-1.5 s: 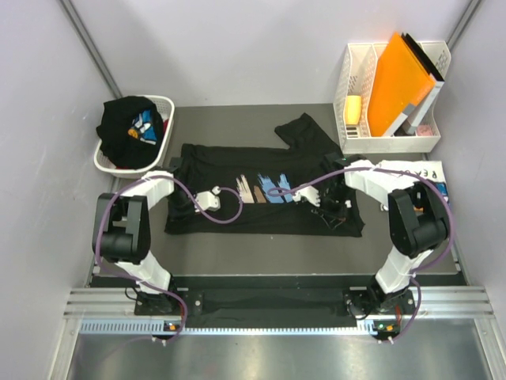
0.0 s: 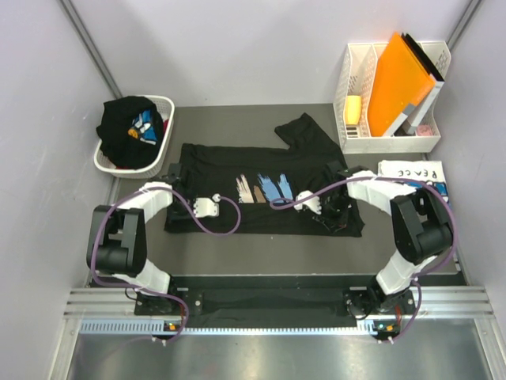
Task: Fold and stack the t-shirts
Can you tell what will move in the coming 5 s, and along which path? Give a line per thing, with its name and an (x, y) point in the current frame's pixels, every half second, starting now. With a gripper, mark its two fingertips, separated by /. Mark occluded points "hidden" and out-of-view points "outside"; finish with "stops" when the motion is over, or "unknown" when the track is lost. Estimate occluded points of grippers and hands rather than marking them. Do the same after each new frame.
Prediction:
robot's left gripper: (178, 218)/(178, 218) (177, 218)/(177, 218) (177, 219)/(177, 219) (176, 226)/(176, 226) (175, 233)/(175, 233) (175, 224)/(175, 224) (175, 209)/(175, 209) (168, 190)/(169, 195) (169, 183)/(169, 189) (172, 193)/(173, 198) (174, 192)/(174, 198)
robot's right gripper: (333, 232)/(333, 232) (333, 232)/(333, 232) (334, 233)/(334, 233) (334, 234)/(334, 234) (334, 235)/(334, 234) (334, 234)/(334, 234) (334, 234)/(334, 234) (336, 253)/(334, 231) (321, 212)/(325, 192) (328, 208)/(329, 187) (332, 196)/(333, 172)

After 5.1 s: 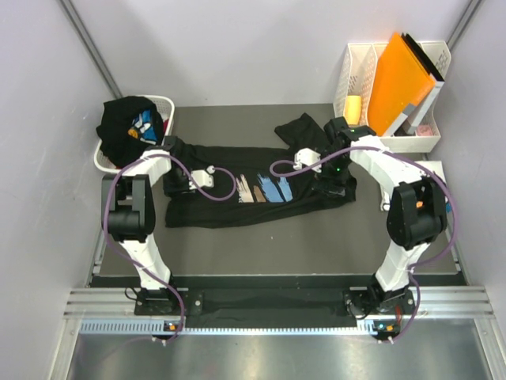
robot's left gripper: (174, 192)/(175, 198) (174, 192)/(175, 198) (174, 191)/(175, 196) (175, 188)/(175, 193) (175, 186)/(175, 192) (174, 187)/(174, 194) (178, 192)/(177, 201) (179, 199)/(179, 208) (180, 200)/(180, 200) (178, 195)/(177, 199) (170, 198)/(169, 204)
robot's right gripper: (332, 196)/(333, 173) (331, 192)/(331, 181) (336, 194)/(336, 191) (341, 216)/(341, 215) (348, 234)/(344, 225) (333, 209)/(330, 193) (324, 199)/(324, 199) stops

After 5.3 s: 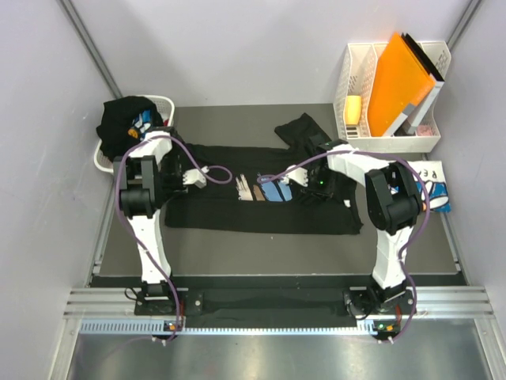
robot's left gripper: (164, 197)/(163, 205) (163, 179)/(164, 190) (178, 180)/(179, 196) (190, 174)/(192, 186) (196, 179)/(199, 190) stops
robot's right gripper: (325, 200)/(325, 198) (323, 201)/(324, 192) (320, 175)/(321, 172) (312, 173)/(316, 163) (308, 169)/(313, 159) (307, 170)/(313, 159) (307, 172)/(311, 164) (309, 169)/(310, 167) (305, 165)/(306, 163) (300, 170)/(302, 163) (291, 176)/(293, 170)

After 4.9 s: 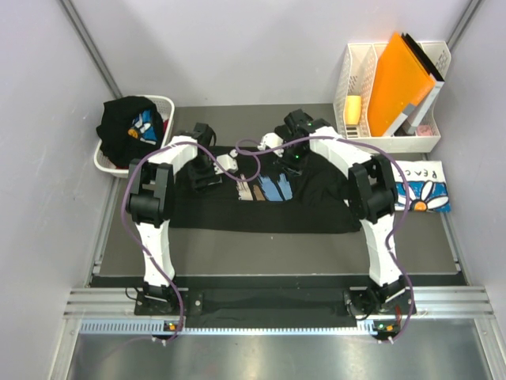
robot's left gripper: (198, 177)/(201, 192) (198, 177)/(201, 192) (198, 177)/(201, 192) (200, 177)/(202, 191) (200, 177)/(203, 191) (200, 177)/(203, 191) (202, 174)/(205, 194) (195, 177)/(200, 199) (192, 197)/(196, 218) (191, 203)/(195, 224) (191, 189)/(193, 192)
robot's right gripper: (291, 176)/(293, 170) (290, 178)/(291, 176) (290, 177)/(290, 177) (289, 177)/(289, 176) (285, 173)/(285, 173) (284, 175)/(287, 165) (311, 156)/(311, 155) (337, 202)/(337, 202) (341, 222)/(341, 222) stops

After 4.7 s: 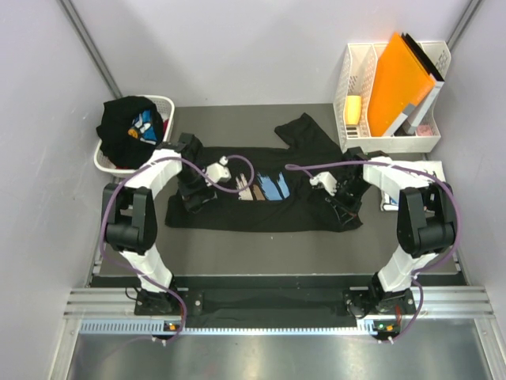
robot's left gripper: (191, 191)/(197, 211) (192, 196)/(192, 196) (188, 218)/(188, 218) (186, 220)/(186, 220) (186, 220)/(186, 220) (186, 220)/(186, 220) (186, 224)/(186, 224) (186, 212)/(187, 213) (180, 164)/(192, 183) (178, 132)/(197, 147) (184, 127)/(202, 143)
robot's right gripper: (343, 223)/(343, 223) (343, 224)/(343, 223) (342, 225)/(342, 225) (349, 227)/(349, 227) (359, 230)/(359, 230) (359, 230)/(359, 230) (359, 230)/(359, 230) (360, 214)/(361, 213) (336, 152)/(353, 137) (302, 128)/(319, 113) (302, 130)/(320, 117)

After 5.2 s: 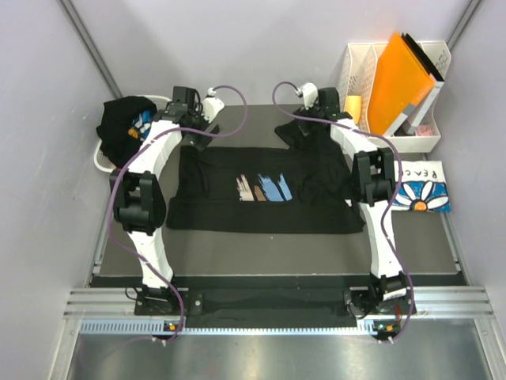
robot's left gripper: (187, 126)/(205, 144) (189, 134)/(205, 153) (194, 154)/(202, 177) (193, 185)/(190, 212) (198, 218)/(191, 244) (197, 212)/(191, 237) (196, 215)/(190, 240) (196, 207)/(191, 232) (196, 210)/(191, 232) (194, 222)/(194, 222) (190, 238)/(190, 238)
robot's right gripper: (301, 127)/(320, 114) (299, 140)/(315, 130) (317, 166)/(327, 150) (336, 203)/(340, 182) (346, 242)/(342, 219) (341, 233)/(338, 211) (338, 242)/(335, 220) (335, 237)/(336, 214) (334, 228)/(334, 215) (334, 224)/(335, 221) (339, 230)/(339, 229)

